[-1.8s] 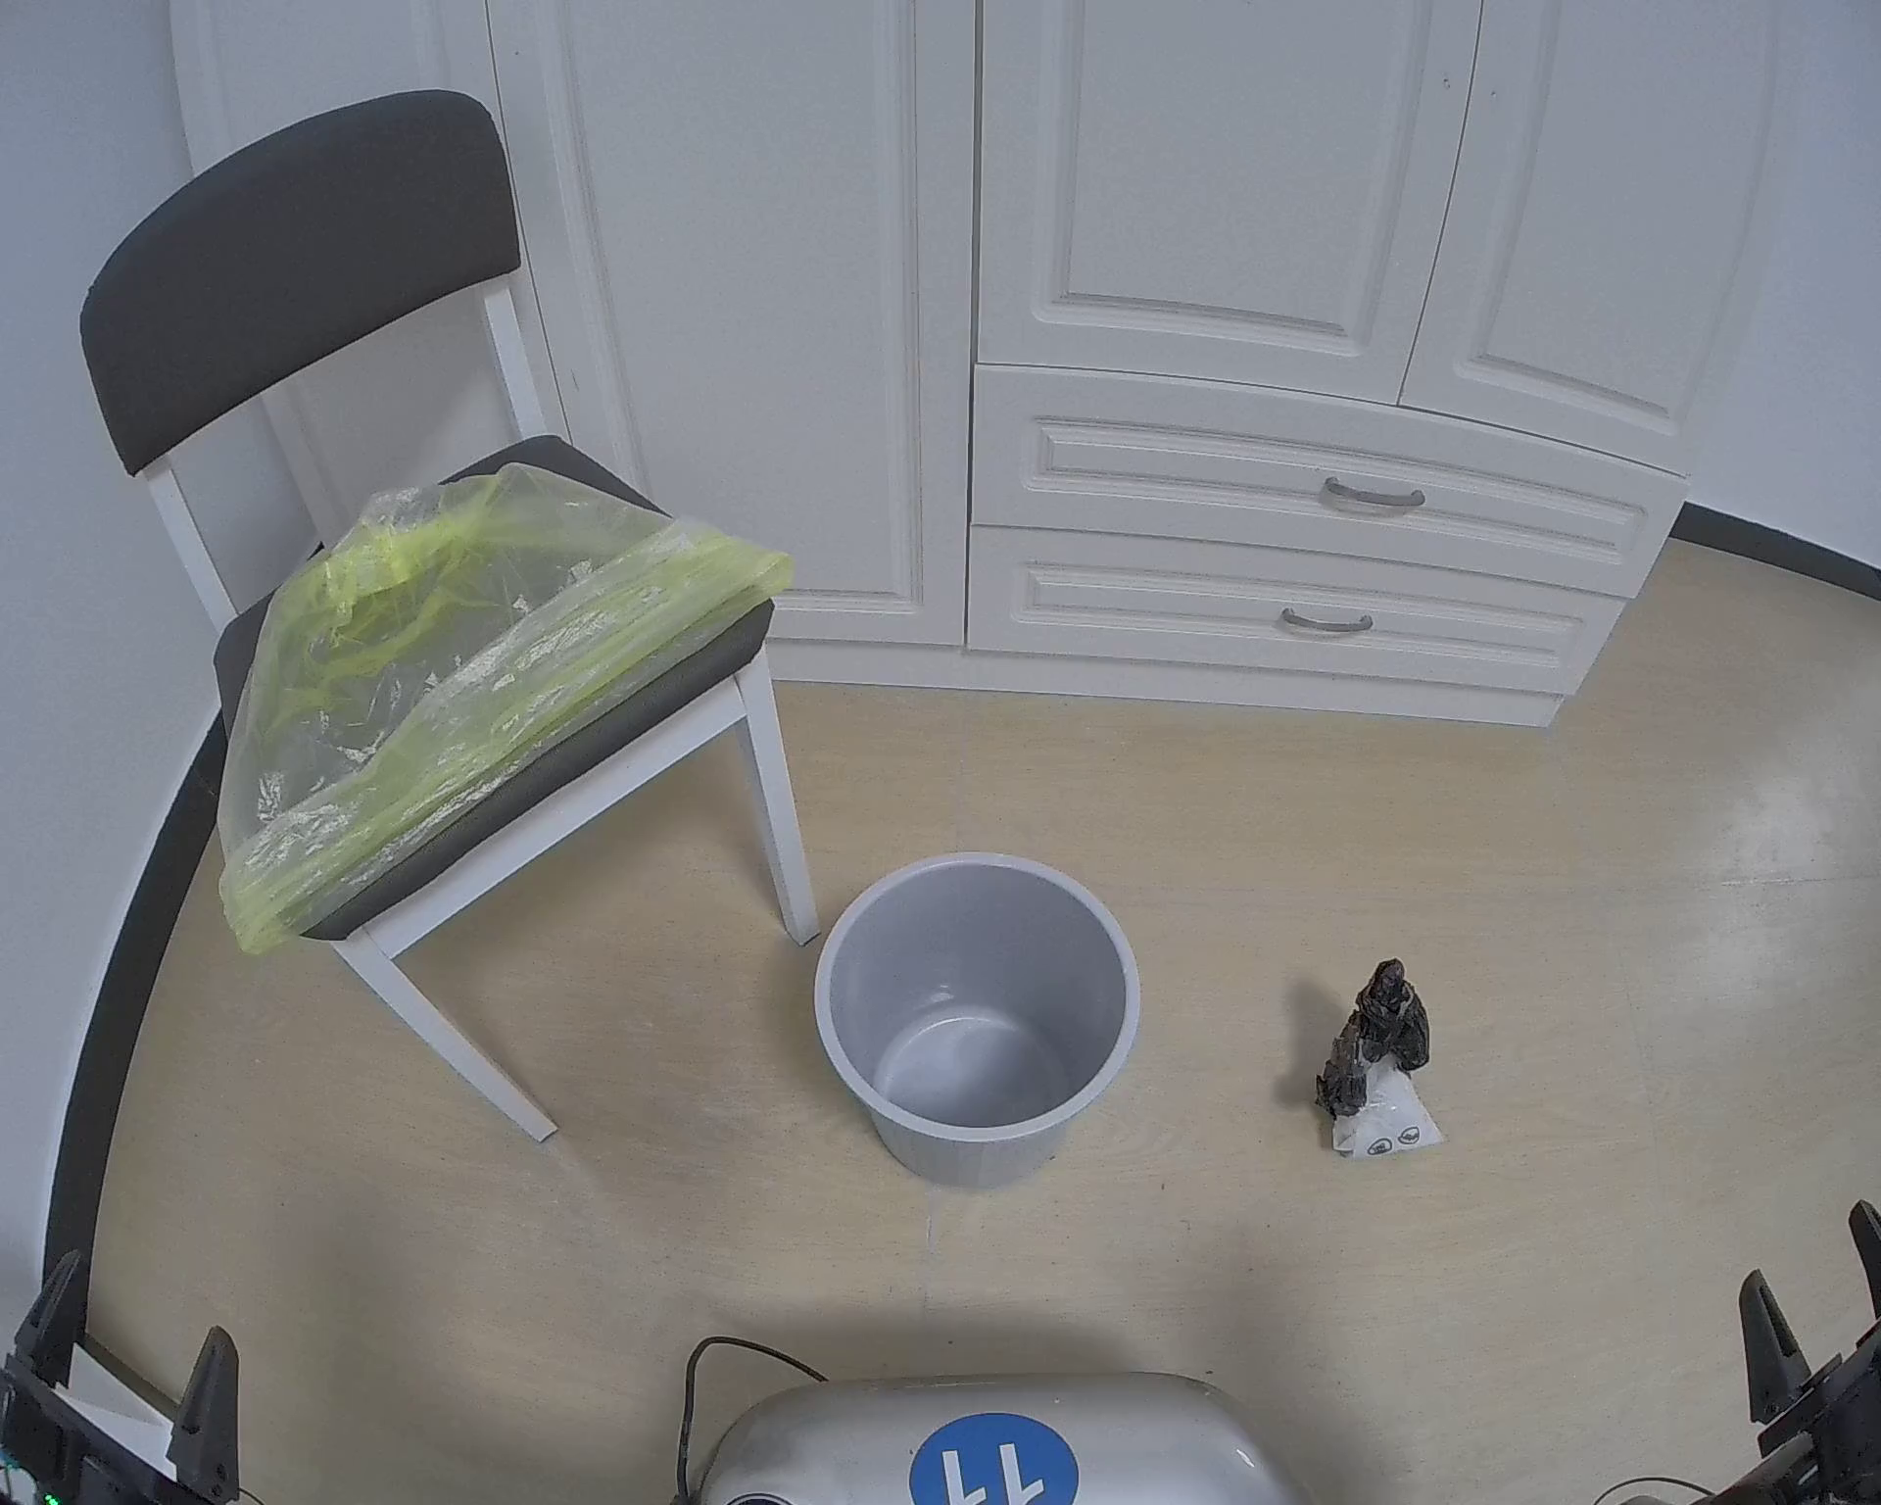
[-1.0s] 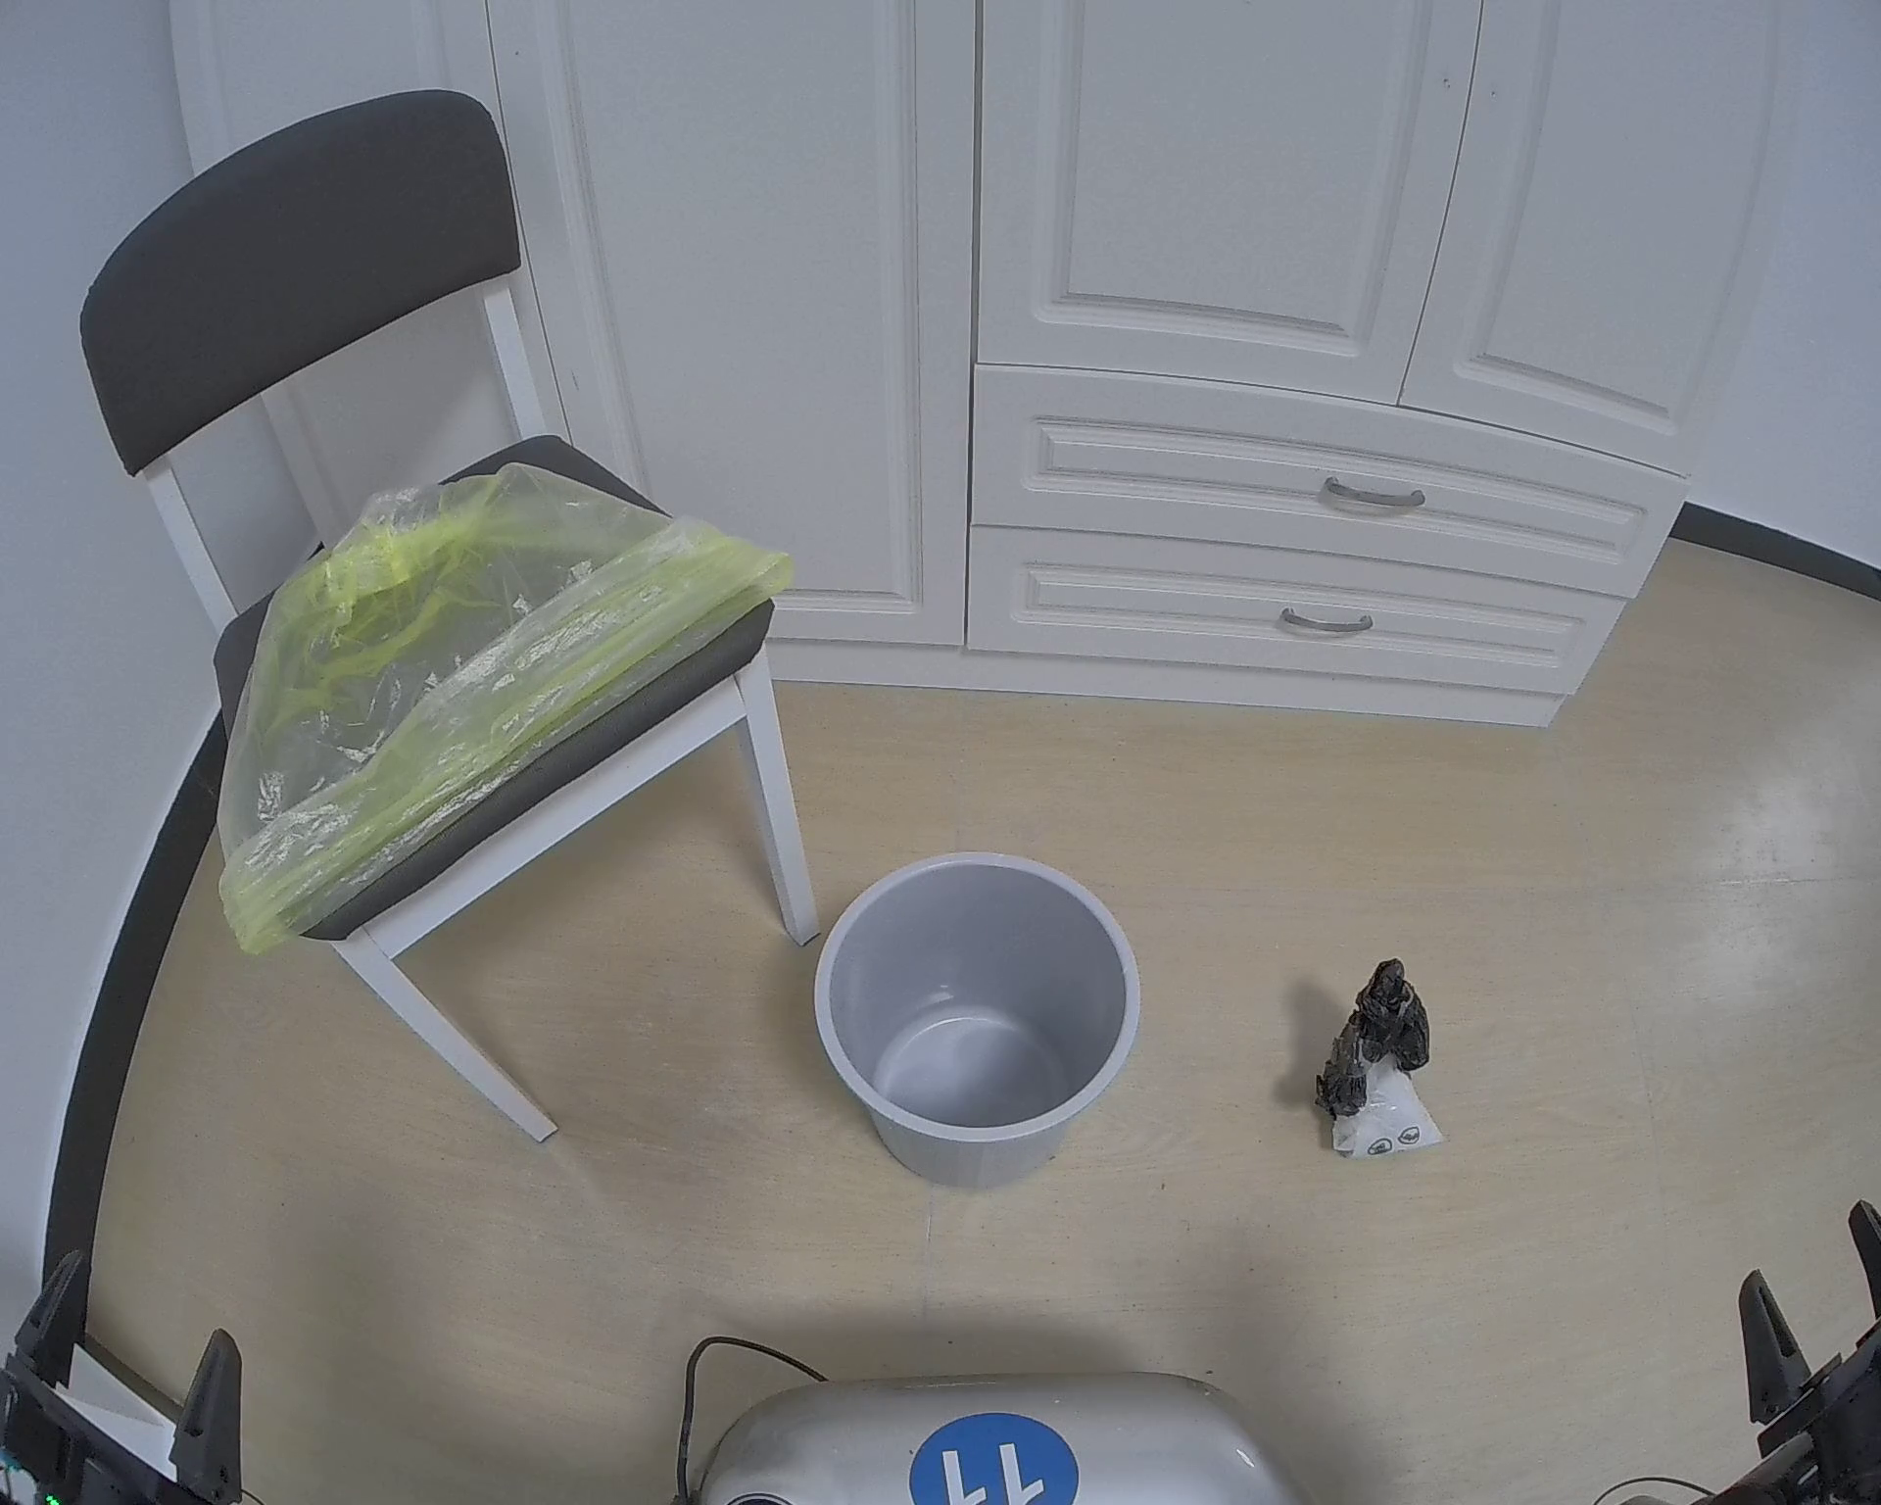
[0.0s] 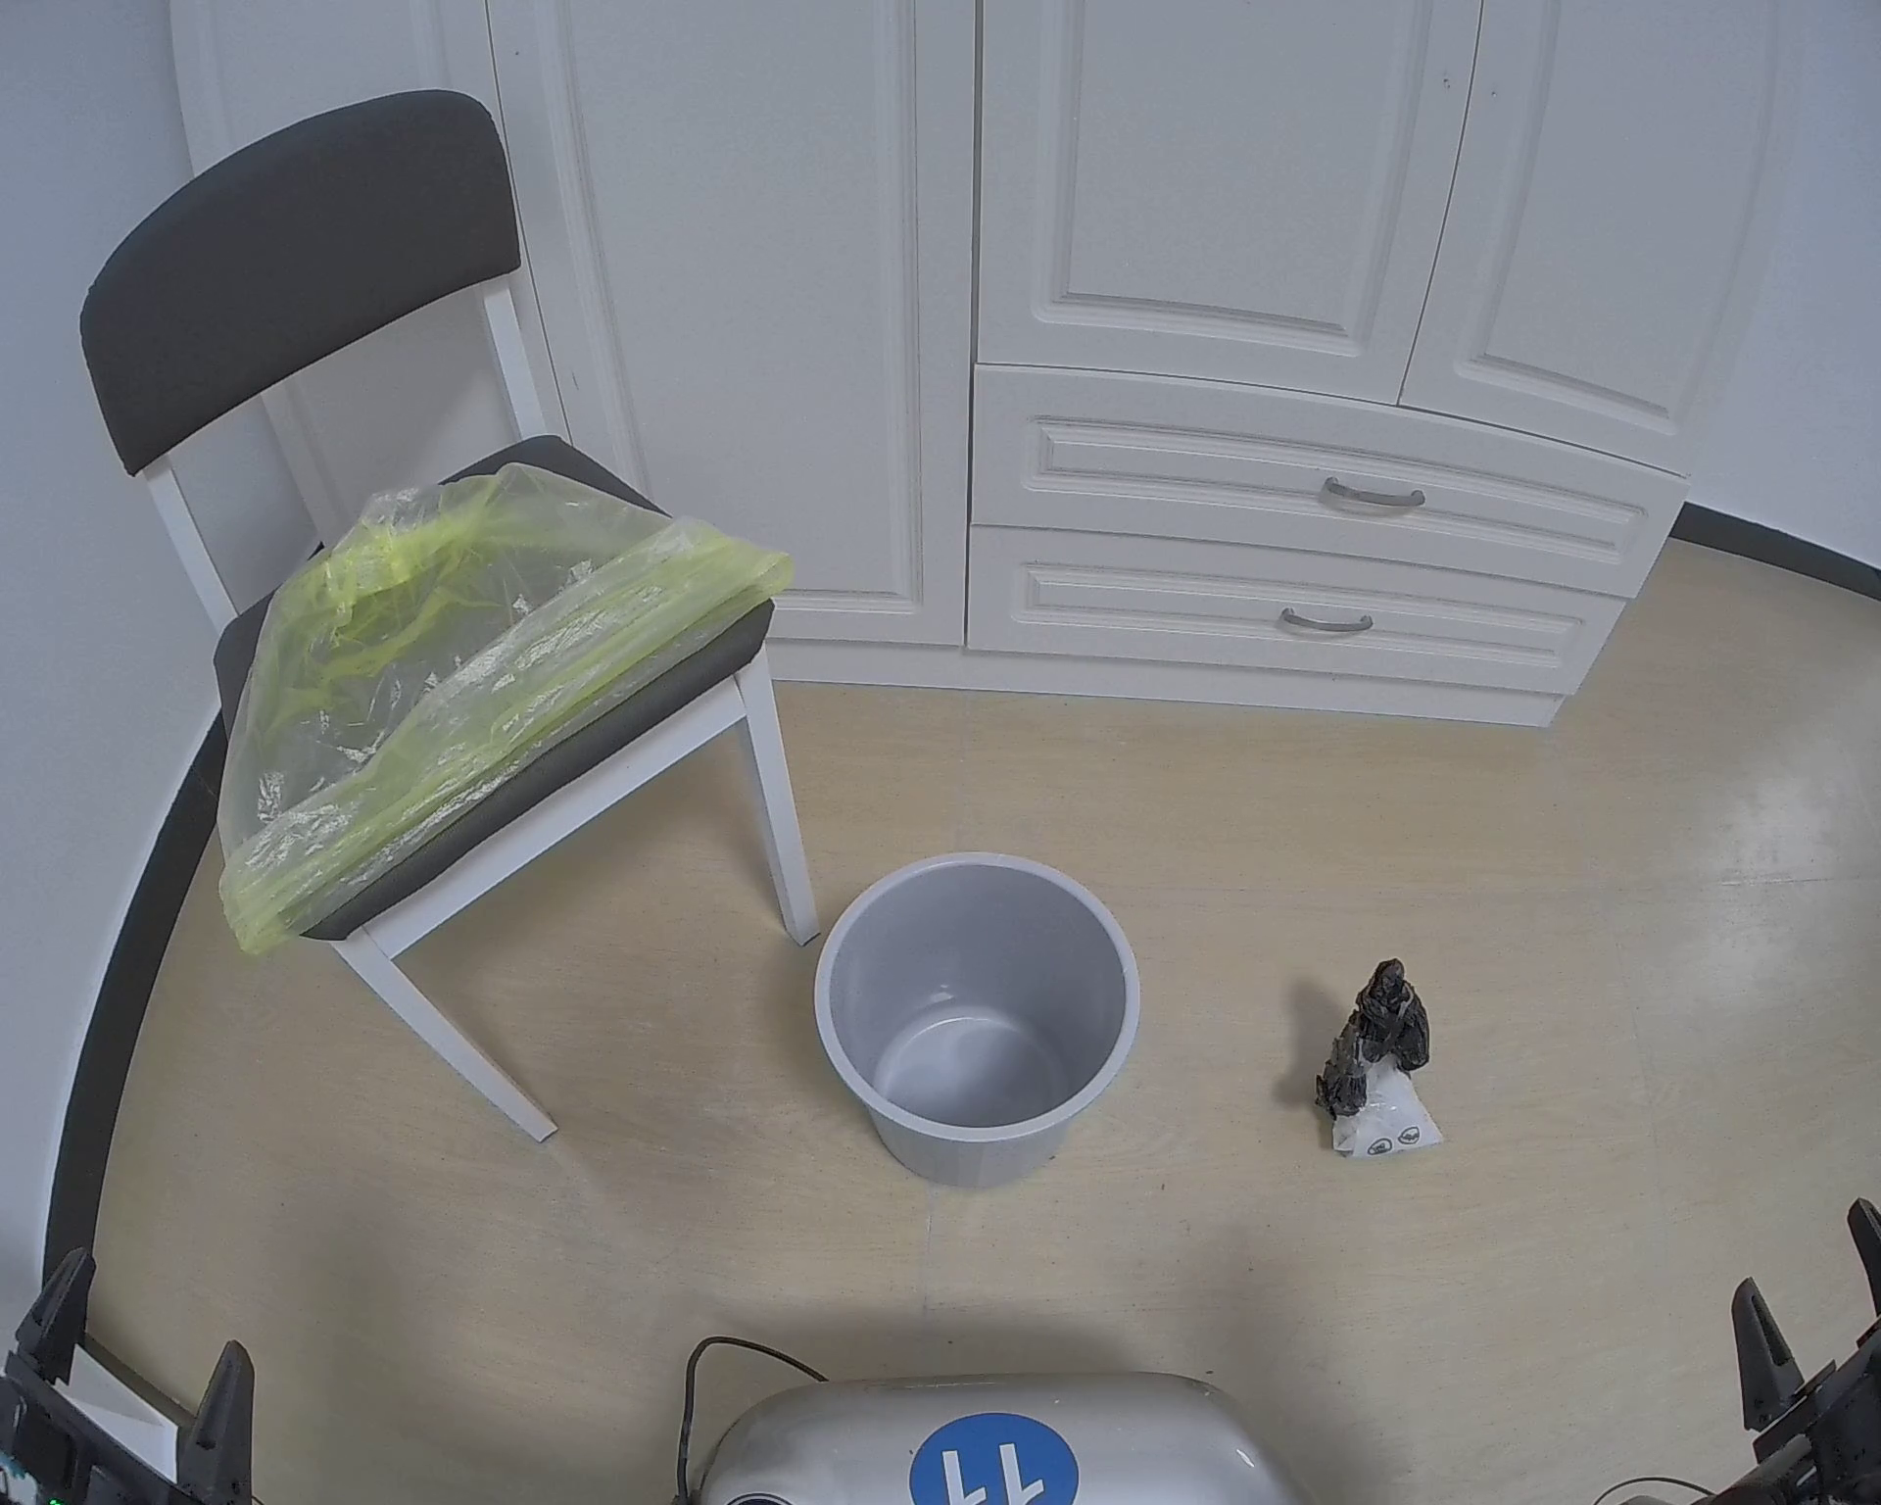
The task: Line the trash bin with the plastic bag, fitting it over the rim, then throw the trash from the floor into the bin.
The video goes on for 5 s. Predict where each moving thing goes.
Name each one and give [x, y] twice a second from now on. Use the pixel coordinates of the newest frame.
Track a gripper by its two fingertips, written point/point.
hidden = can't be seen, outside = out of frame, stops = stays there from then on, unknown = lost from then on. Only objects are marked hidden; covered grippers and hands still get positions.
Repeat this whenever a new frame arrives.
robot's left gripper: [89, 1257]/[235, 1344] [10, 1182]/[129, 1267] [26, 1171]/[167, 1292] [58, 1040]/[207, 1131] [126, 914]/[273, 1006] [205, 803]/[332, 896] [229, 770]/[349, 853] [211, 681]/[333, 755] [235, 693]/[357, 771] [280, 720]/[400, 802] [288, 682]/[408, 760]
robot's right gripper: [1747, 1285]/[1853, 1210] [1758, 1273]/[1856, 1208] [1824, 1187]/outside [1770, 977]/[1857, 903] [1716, 928]/[1804, 890] [1719, 846]/[1807, 844] [1702, 822]/[1794, 830] [1702, 817]/[1795, 827] [1708, 812]/[1799, 822] [1717, 807]/[1806, 818] [1722, 804]/[1810, 815]

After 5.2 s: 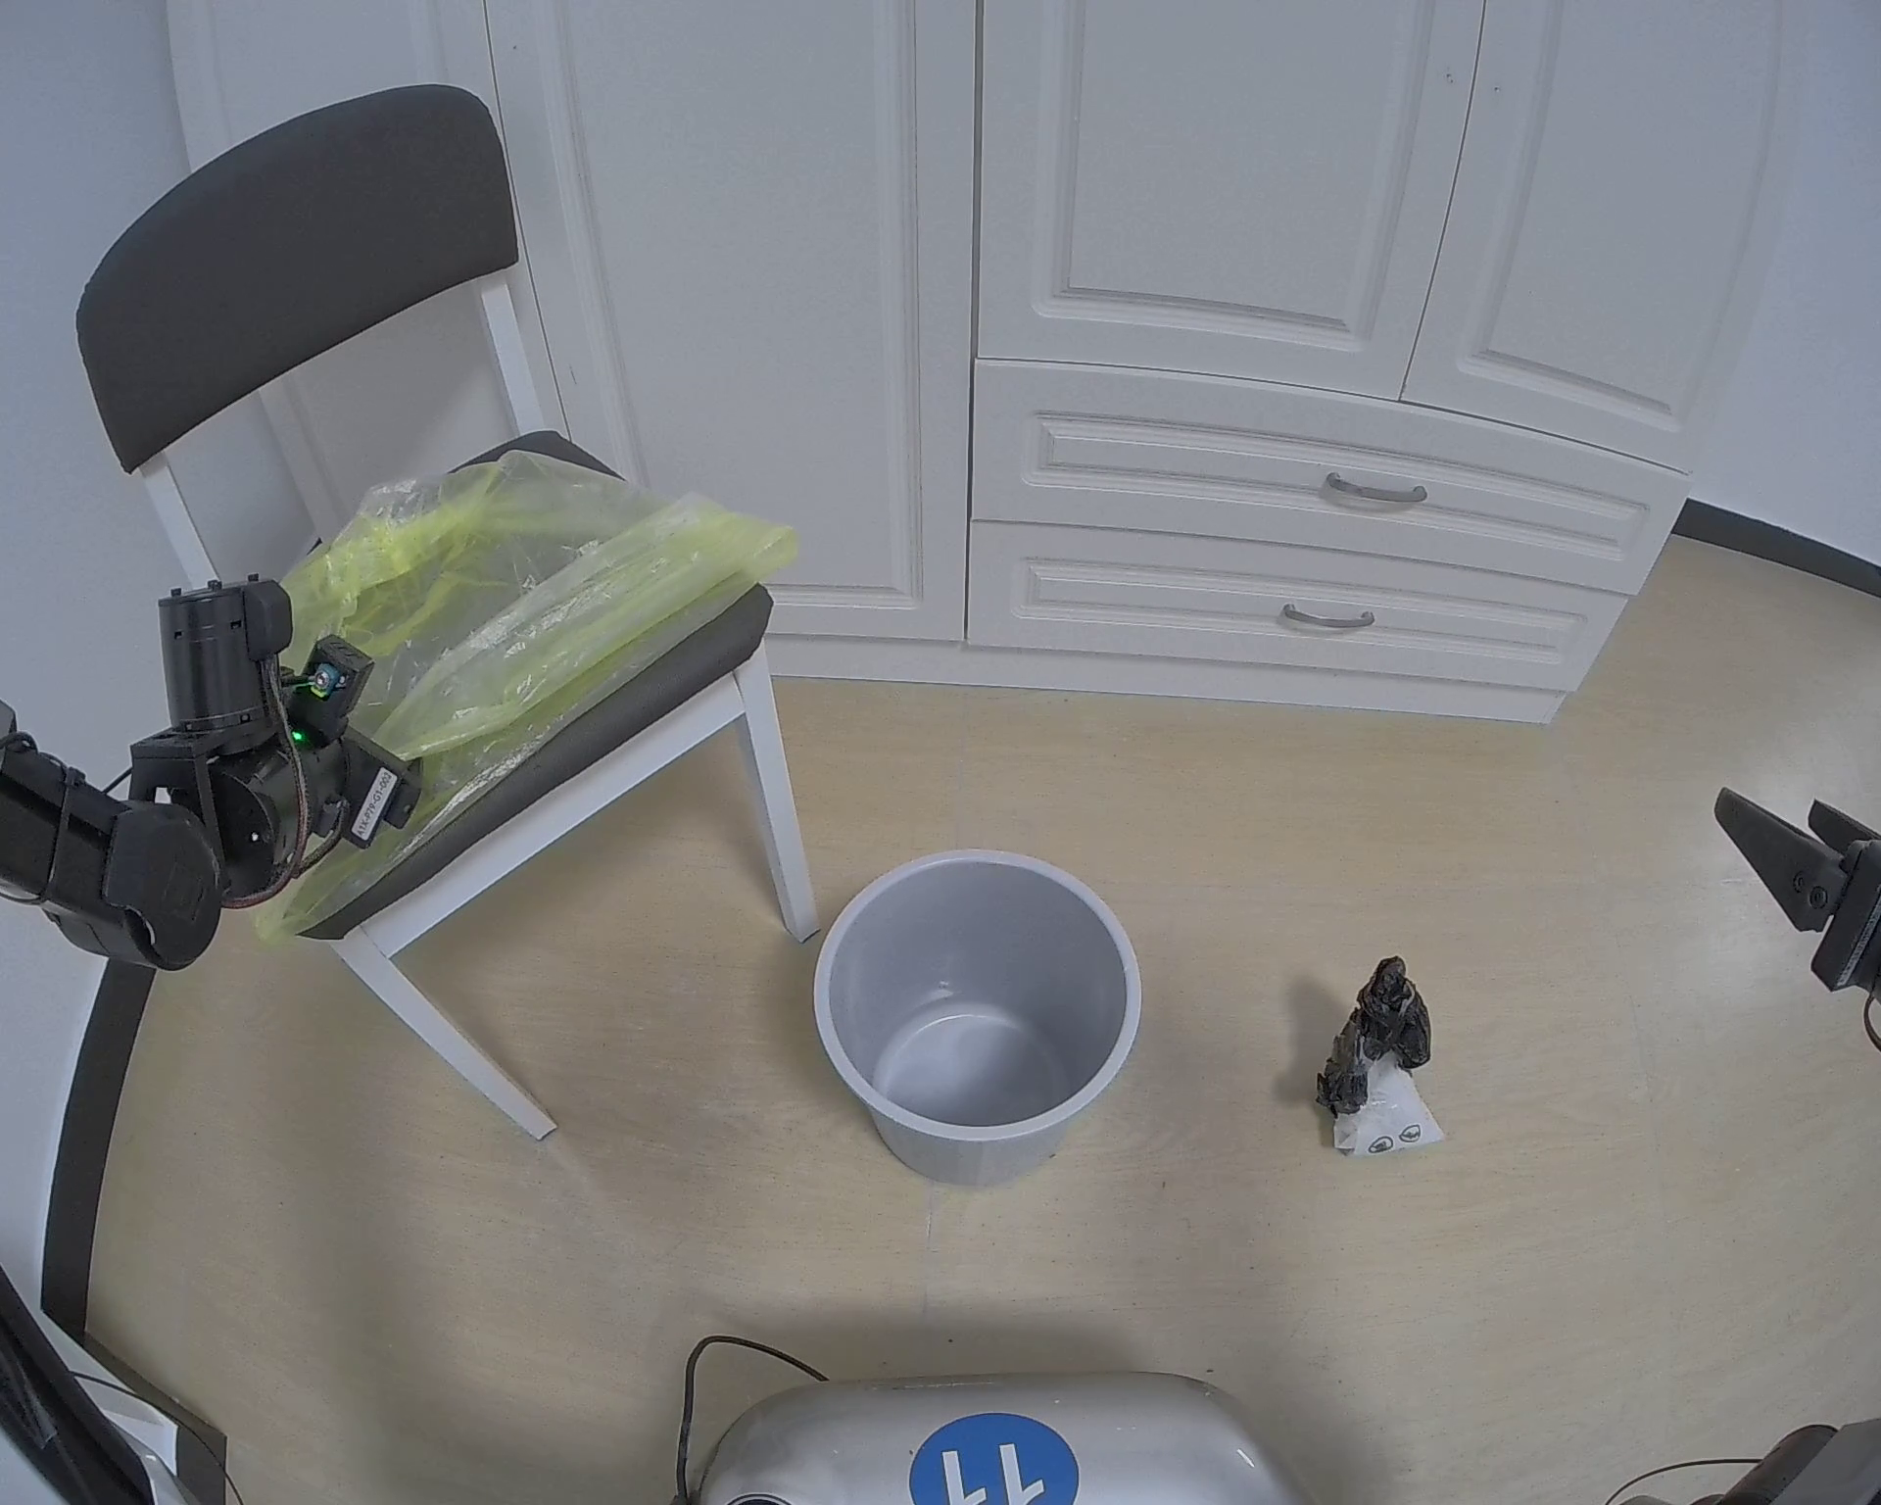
yellow plastic bag: [476, 658] [476, 658] [481, 647] [515, 637] [649, 633] [797, 653] [851, 691] [845, 720] [818, 740] [829, 770] [852, 791]
robot's left gripper: [287, 680]/[408, 758] [315, 697]/[375, 736] [311, 671]/[318, 675] [404, 601]/[412, 606] [636, 416]/[647, 417] [748, 295]/[760, 293] [719, 238]/[730, 232] [740, 291]/[751, 285] [768, 276]/[781, 268] [791, 296]/[804, 289] [794, 312]/[806, 306]
robot's right gripper: [1726, 801]/[1814, 813] [1731, 797]/[1818, 809] [1734, 795]/[1820, 807] [1688, 822]/[1778, 818] [1529, 935]/[1640, 902] [1347, 1143]/[1482, 1079] [1116, 1250]/[1275, 1203] [958, 1233]/[1104, 1224] [973, 1149]/[1099, 1182] [962, 1179]/[1089, 1208] [956, 1272]/[1085, 1280]

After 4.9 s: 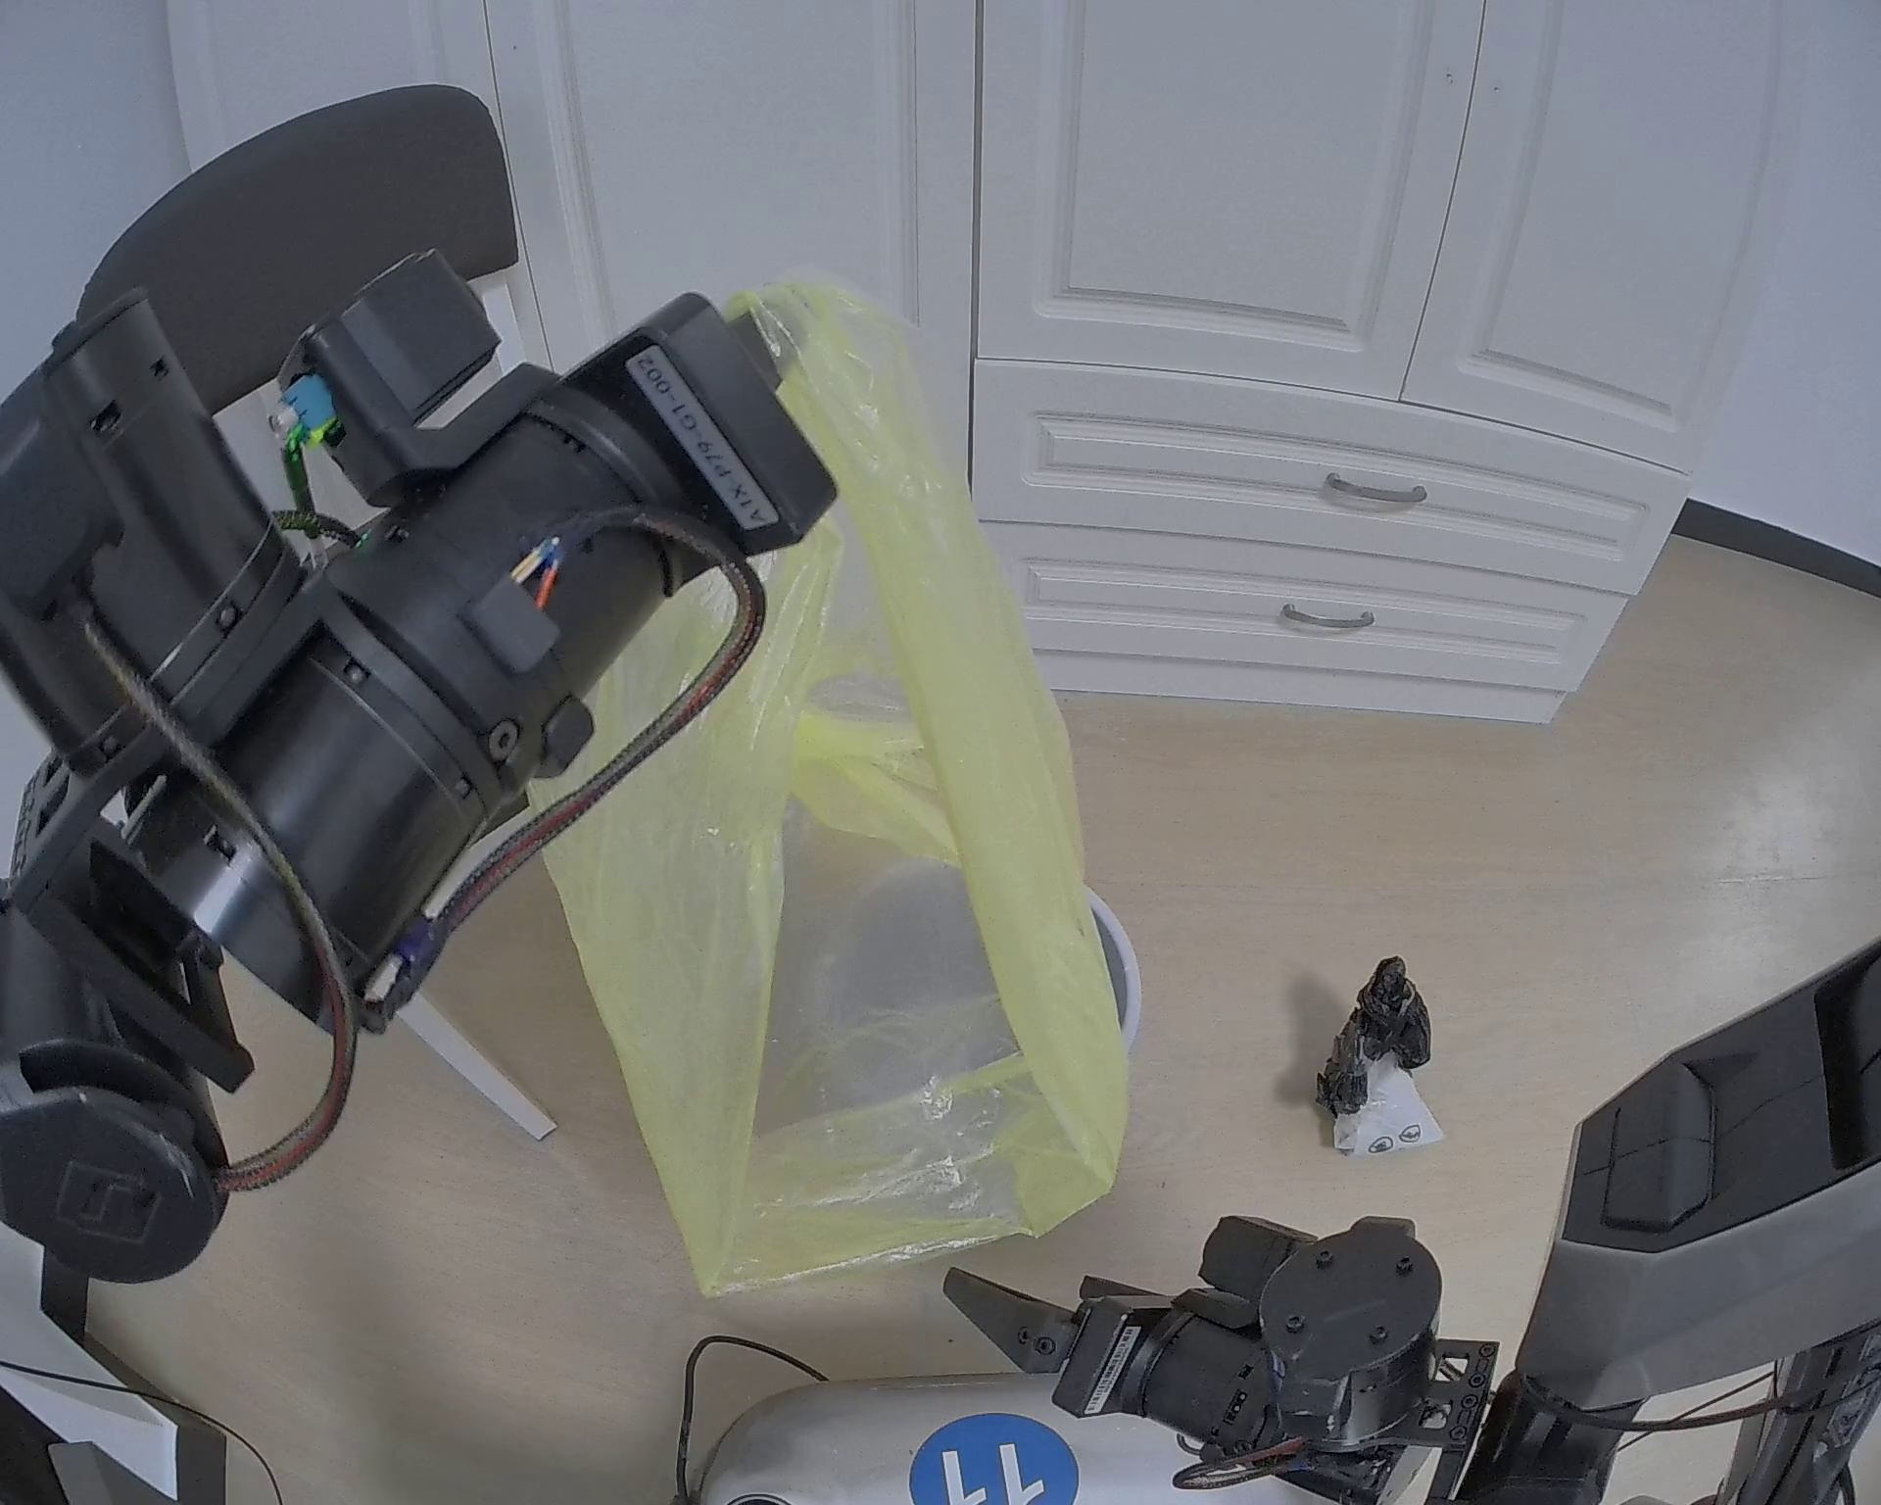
yellow plastic bag: [841, 794] [899, 782] [923, 717] [988, 711] [935, 730] [888, 738] [885, 735] [905, 726] [933, 730] [965, 768] [1005, 859]
robot's left gripper: [789, 309]/[801, 302] [812, 321]/[825, 314] [818, 308]/[832, 302] [847, 320]/[861, 314] [796, 258]/[810, 250] [790, 255]/[803, 247] [793, 257]/[807, 249] [800, 256]/[813, 248] [804, 260]/[817, 253] [806, 318]/[819, 311] [806, 602]/[819, 603]
robot's right gripper: [957, 1279]/[1087, 1285] [966, 1218]/[1090, 1241] [1143, 984]/[1231, 1052] [1175, 892]/[1252, 972] [1066, 1064]/[1164, 1120] [1064, 1077]/[1163, 1131] [1037, 1084]/[1142, 1136] [1011, 1090]/[1120, 1140] [1074, 1074]/[1100, 1086] [1139, 1060]/[1146, 1062] [1252, 1018]/[1259, 1018]

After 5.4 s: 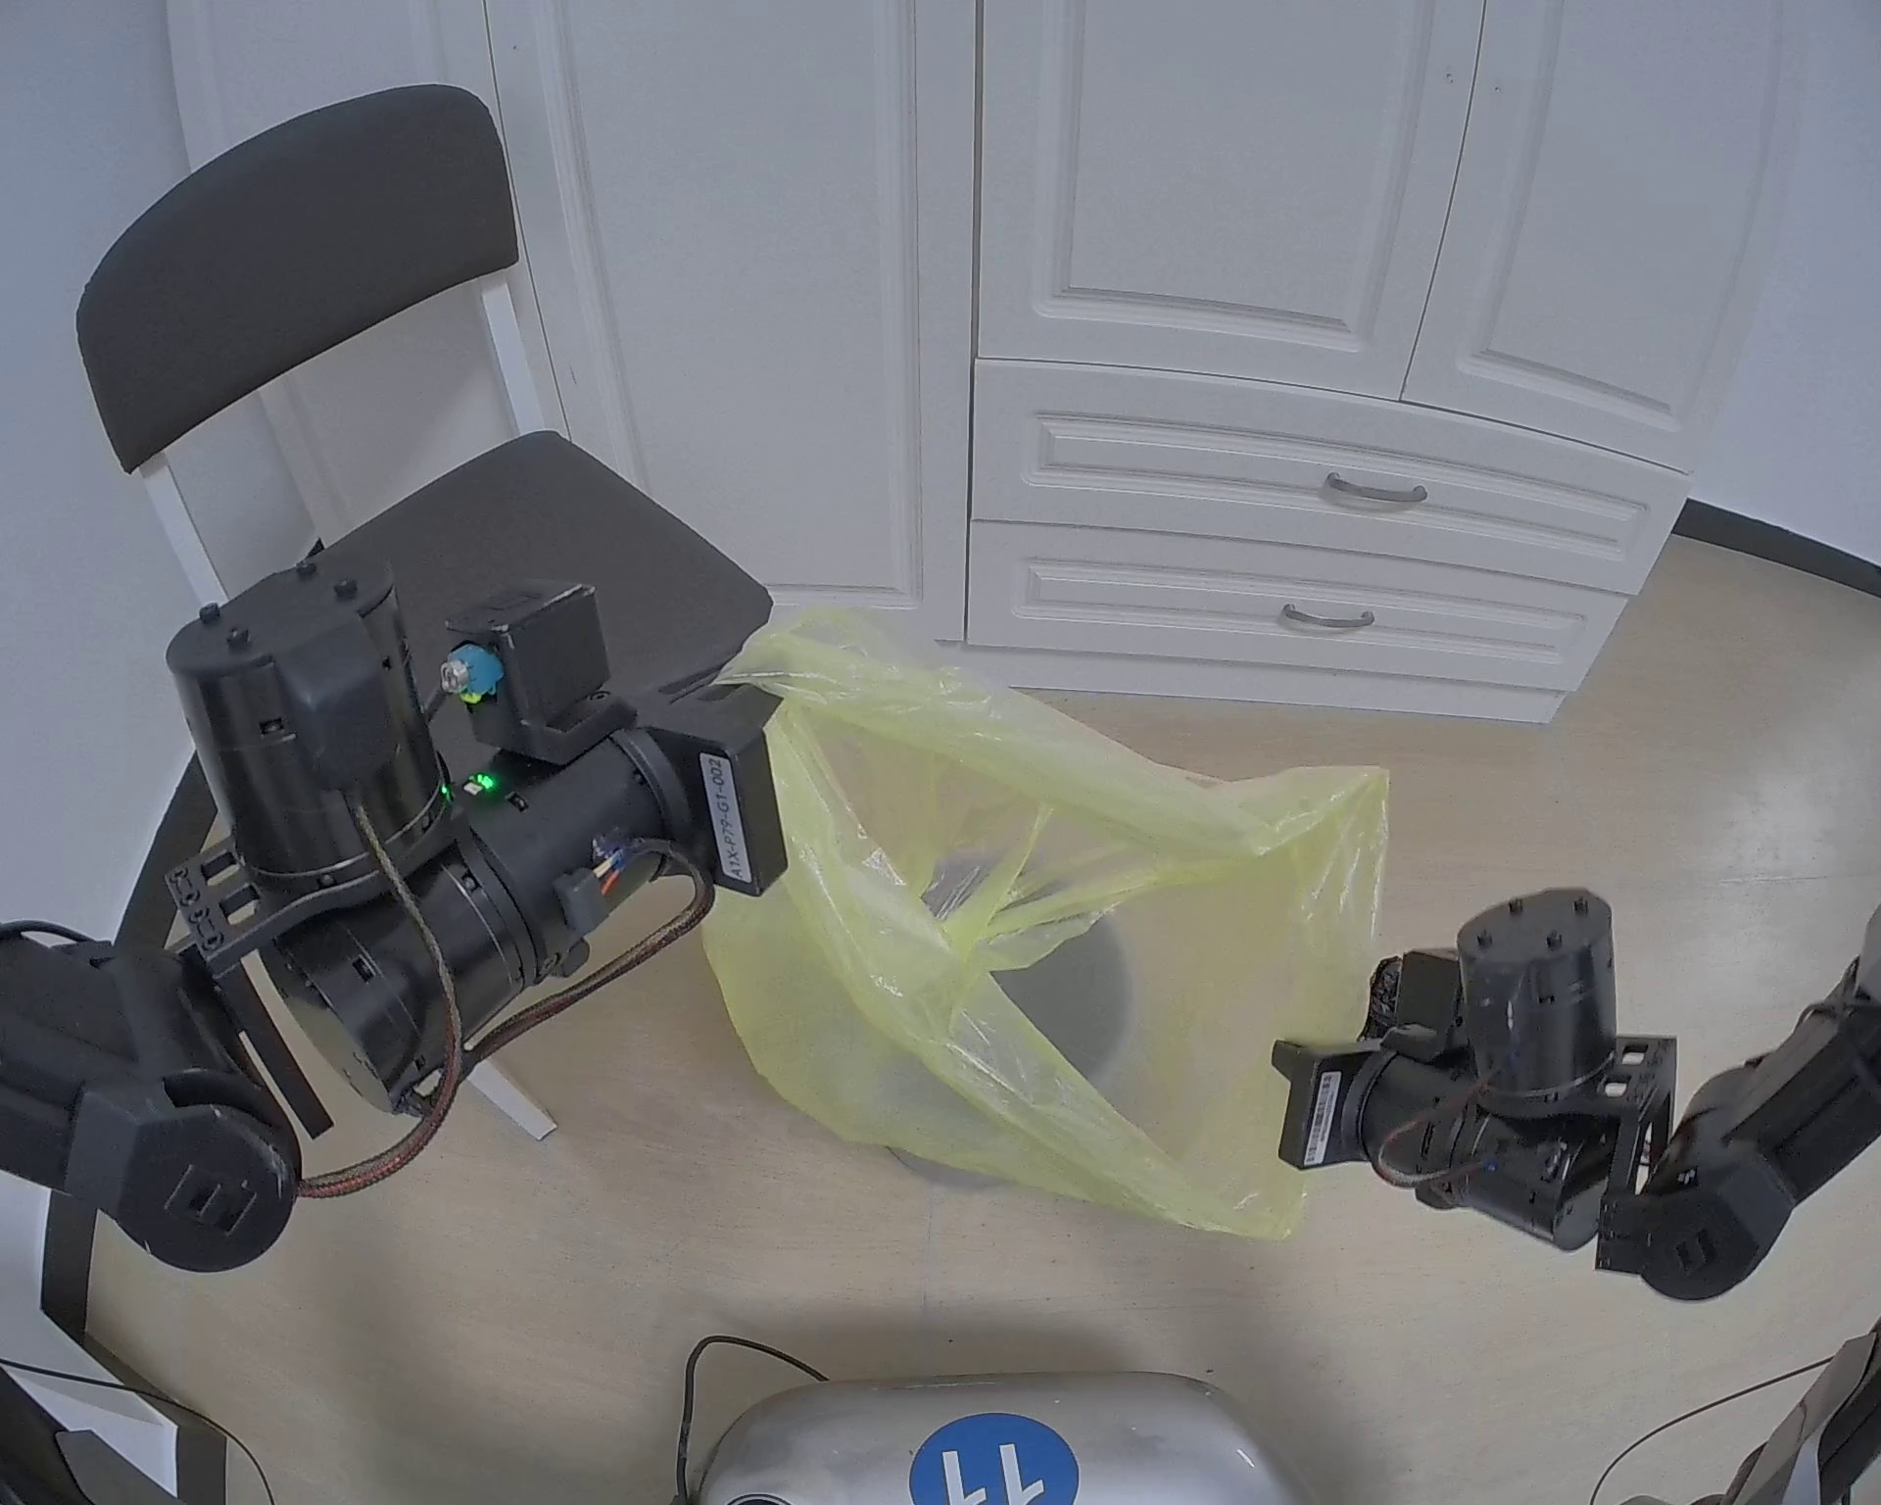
yellow plastic bag: [1038, 932] [1057, 908] [1062, 902] [1007, 874] [982, 860] [972, 875] [993, 861] [1042, 828] [1035, 850] [1013, 845] [1006, 824]
robot's left gripper: [768, 664]/[780, 666] [714, 756]/[724, 759] [711, 781]/[720, 784] [625, 731]/[634, 734] [594, 716]/[602, 718] [576, 706]/[584, 707] [645, 663]/[654, 665] [802, 660]/[811, 661] [890, 699]/[900, 701] [714, 643]/[724, 644] [646, 669]/[655, 669]
robot's right gripper: [1282, 1047]/[1289, 1046] [1316, 851]/[1324, 851] [1323, 870]/[1331, 871] [1369, 867]/[1377, 867] [1391, 889]/[1399, 888] [1407, 884]/[1414, 884] [1359, 838]/[1366, 838] [1264, 751]/[1271, 752] [1153, 794]/[1161, 794] [1292, 791]/[1300, 790] [1366, 838]/[1373, 836]

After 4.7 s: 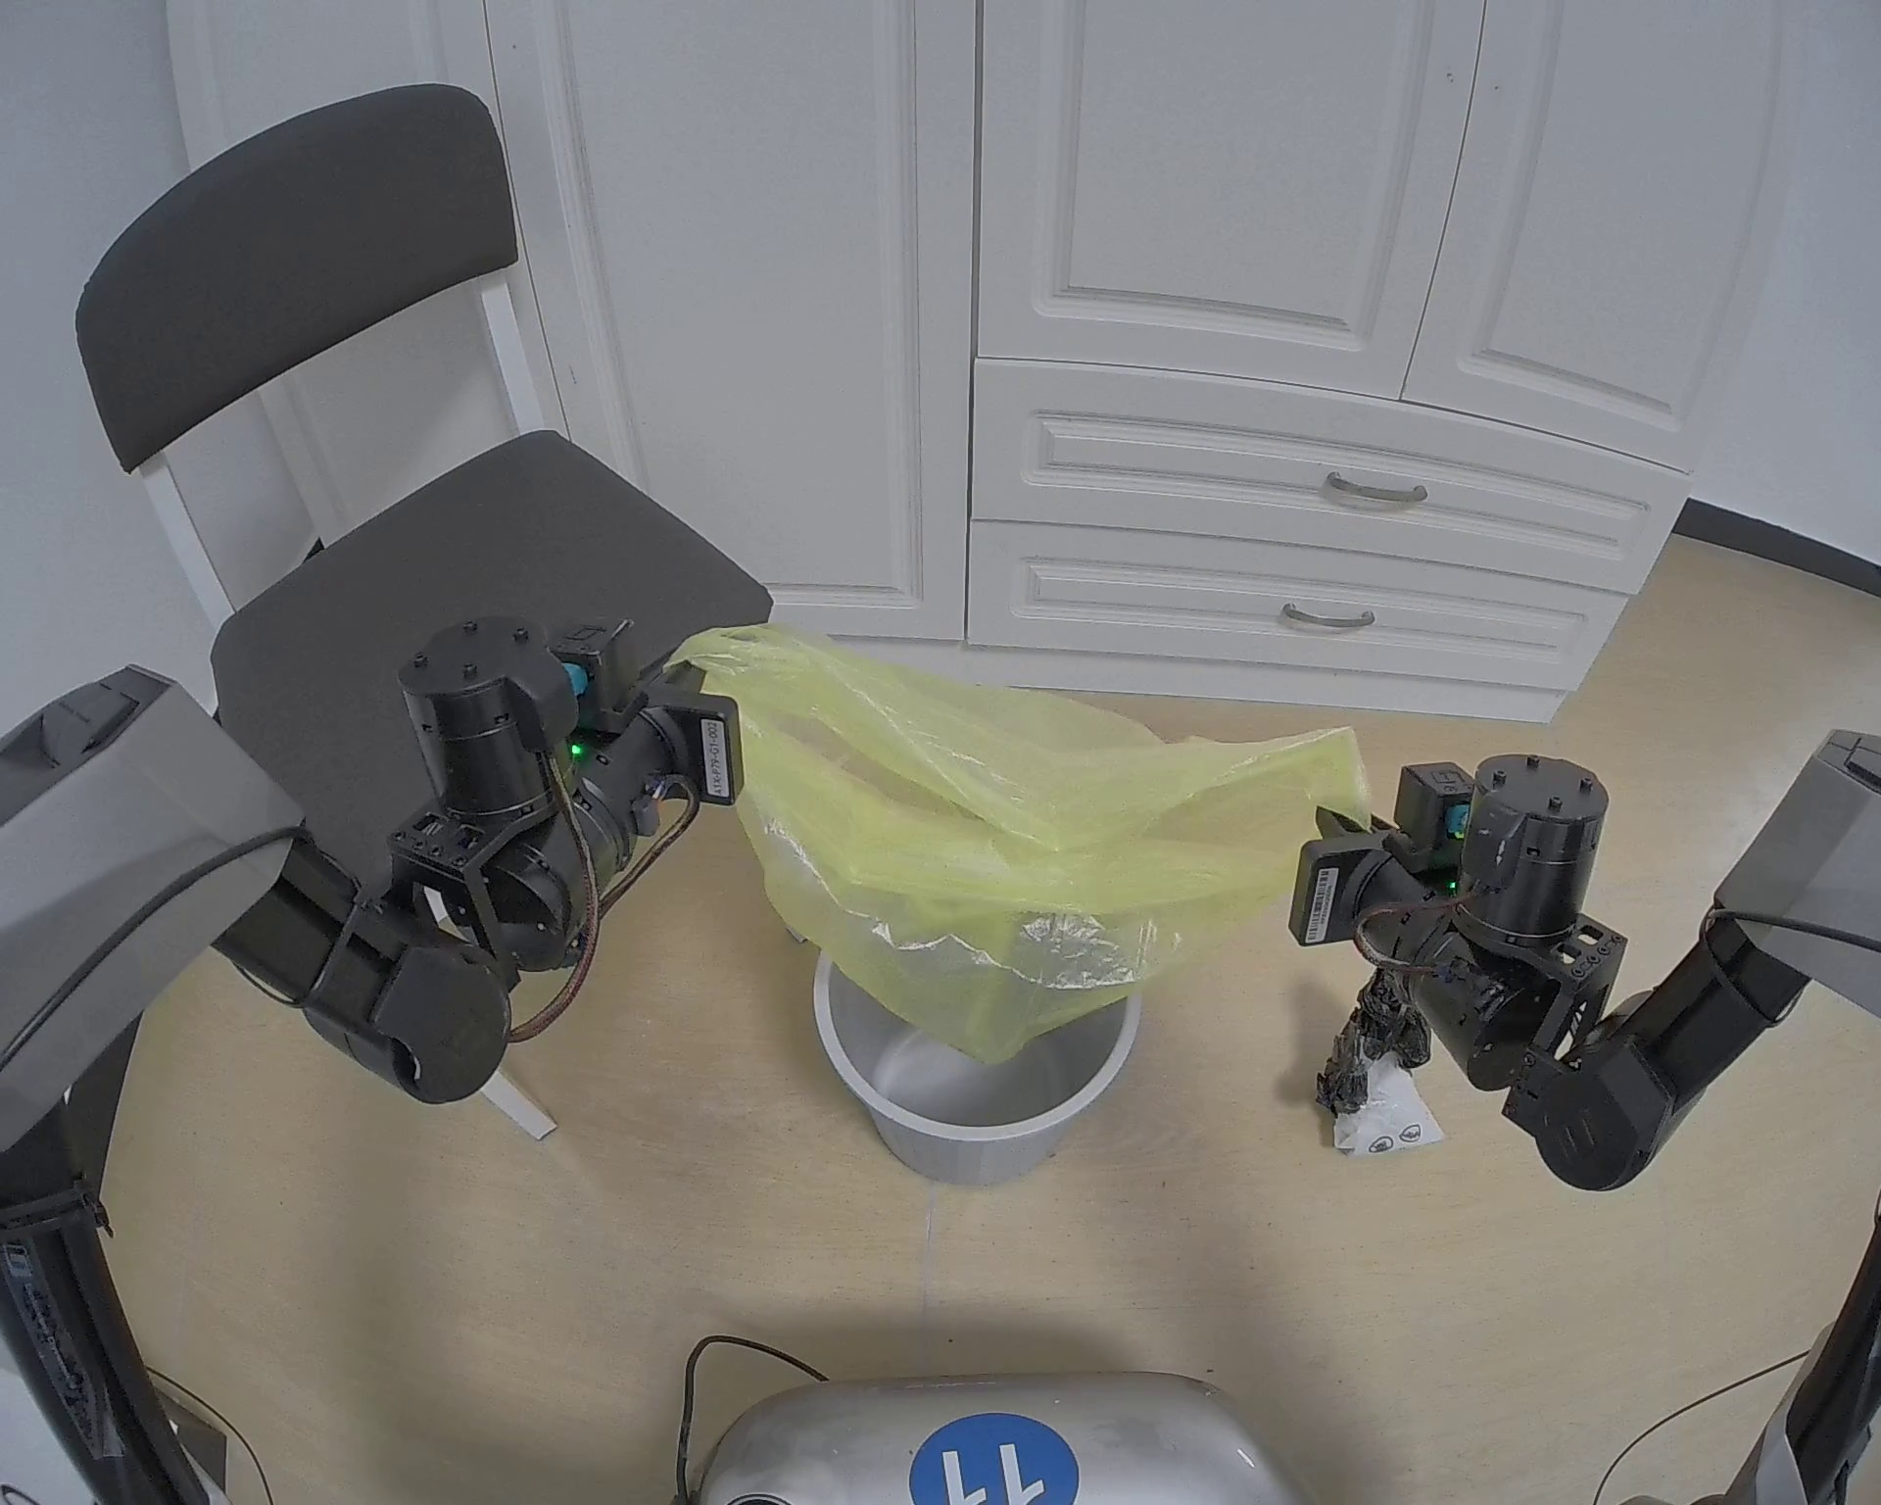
yellow plastic bag: [1011, 826] [1002, 823] [1005, 835] [1002, 866] [998, 898] [973, 916] [937, 935] [922, 962] [920, 971] [927, 956] [953, 906]
robot's left gripper: [687, 654]/[695, 655] [632, 673]/[640, 675] [640, 654]/[649, 656] [778, 625]/[787, 627] [876, 705]/[885, 709] [867, 727]/[876, 731] [855, 732]/[863, 736] [855, 747]/[863, 750] [844, 772]/[852, 773] [850, 770]/[858, 771] [879, 650]/[887, 648]
robot's right gripper: [1327, 809]/[1335, 808] [1389, 857]/[1396, 856] [1396, 818]/[1403, 816] [1287, 868]/[1294, 865] [1209, 863]/[1216, 861] [1099, 866]/[1105, 866] [1085, 885]/[1092, 886] [1093, 890]/[1100, 892] [1102, 912]/[1110, 915] [1085, 936]/[1092, 939] [1153, 837]/[1159, 842]

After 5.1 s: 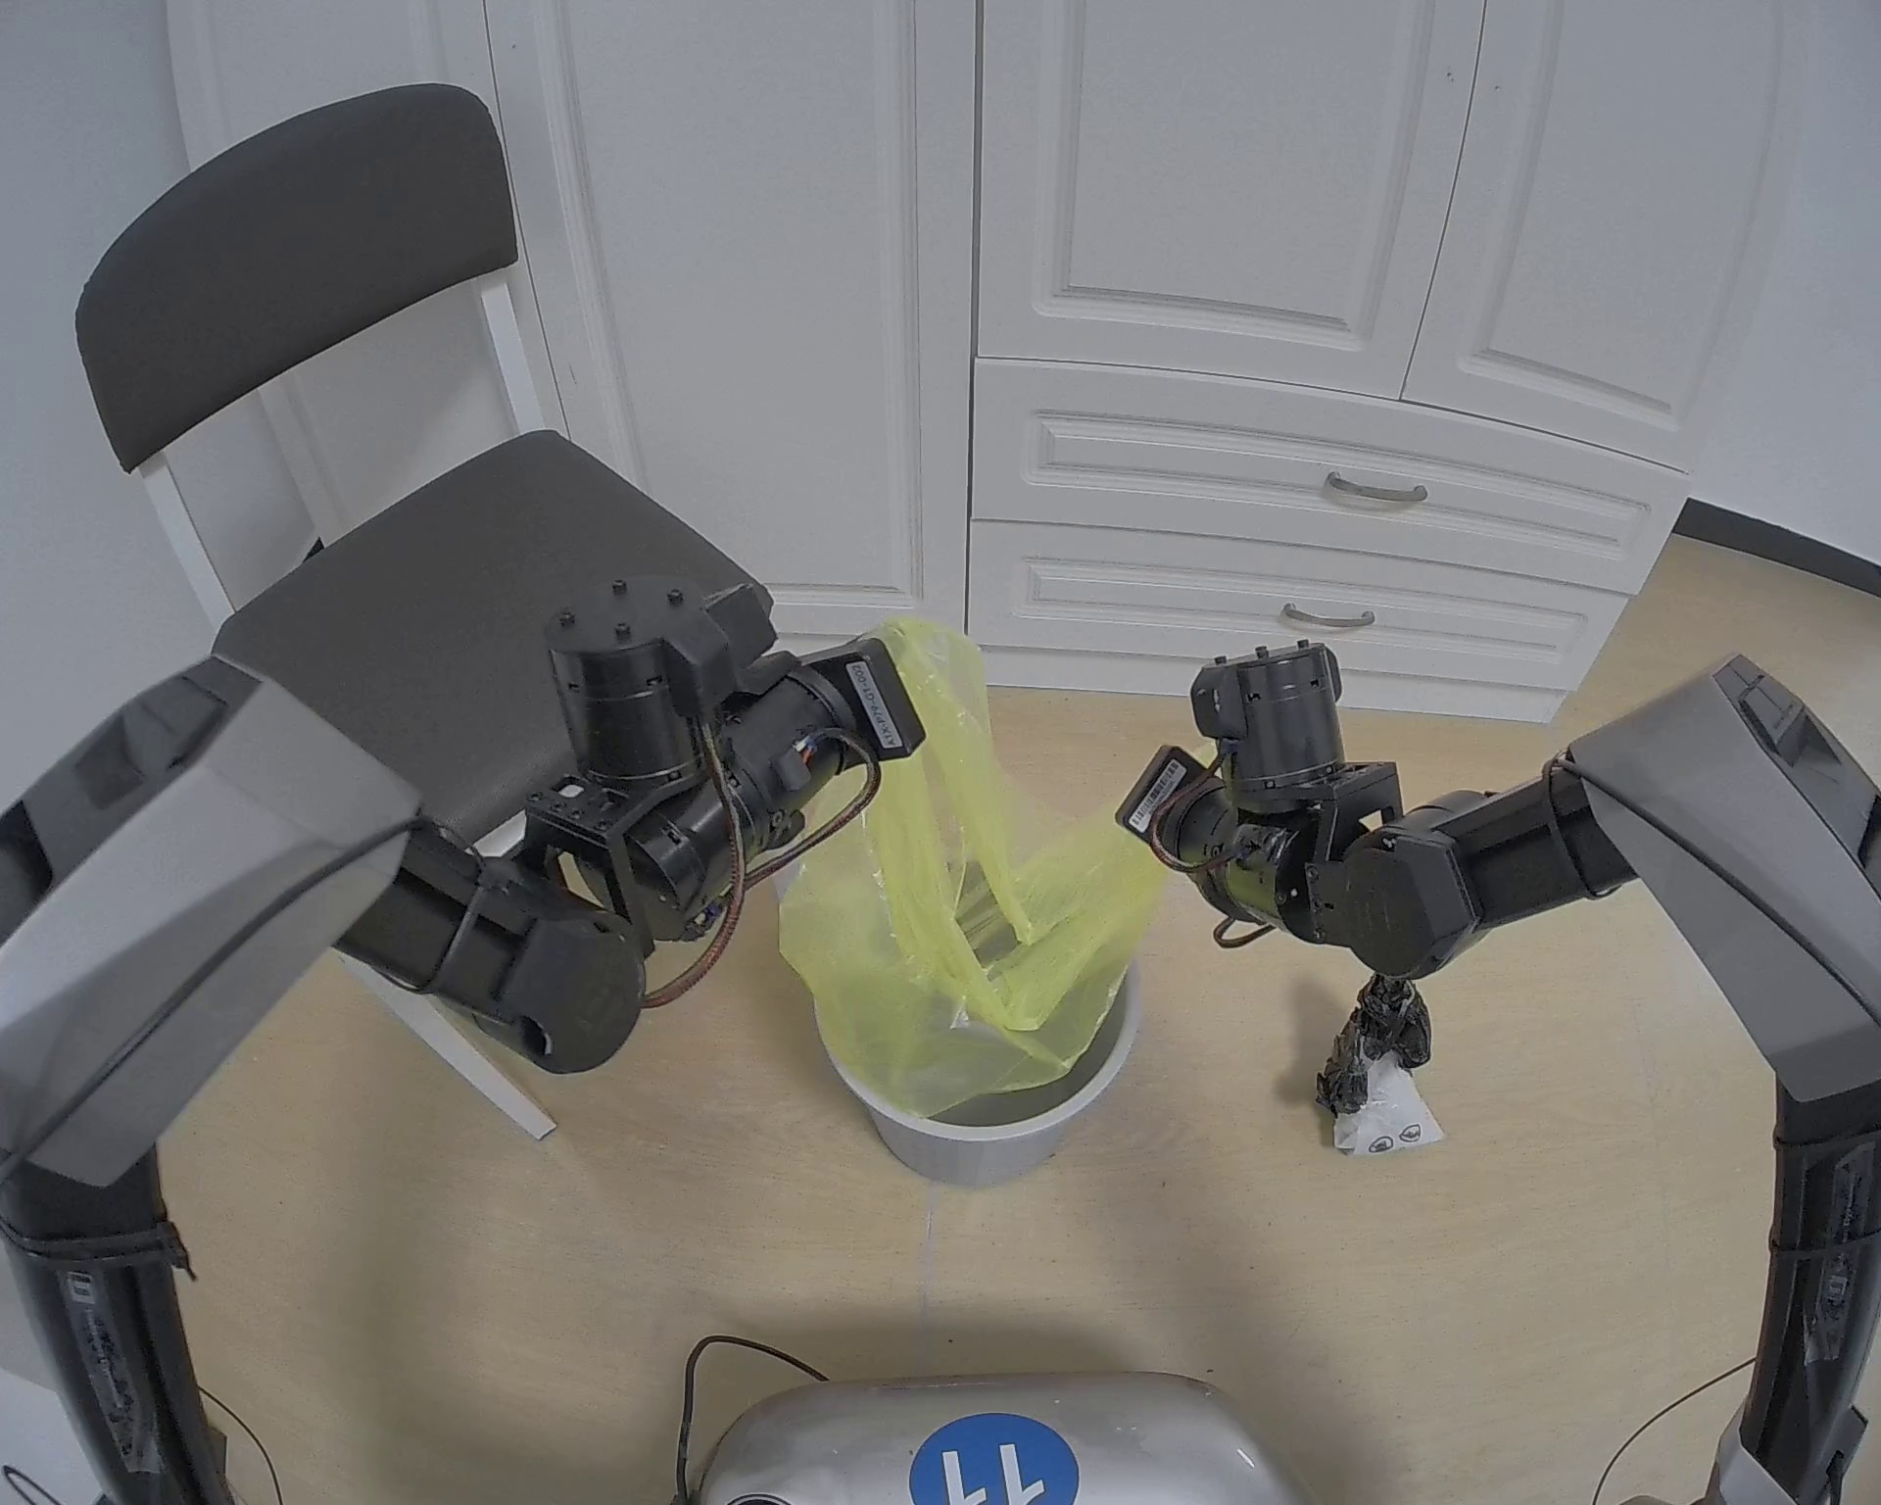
yellow plastic bag: [958, 897] [984, 928] [993, 955] [986, 982] stops
robot's left gripper: [888, 638]/[896, 636] [940, 717]/[948, 715] [956, 787]/[963, 786] [963, 881]/[970, 880] [958, 907]/[965, 907] [934, 886]/[940, 886] [876, 860]/[882, 860] [770, 866]/[776, 867] [732, 887]/[738, 888] [710, 886]/[716, 886] [705, 893]/[711, 894]
robot's right gripper: [1163, 817]/[1169, 821] [1169, 802]/[1174, 807] [1122, 871]/[1127, 875] [1078, 959]/[1084, 962] [1086, 947]/[1092, 950] [1084, 953]/[1090, 956] [1136, 929]/[1142, 931] [1220, 915]/[1226, 915] [1247, 977]/[1254, 977] [1269, 990]/[1276, 989] [1282, 998]/[1288, 997]

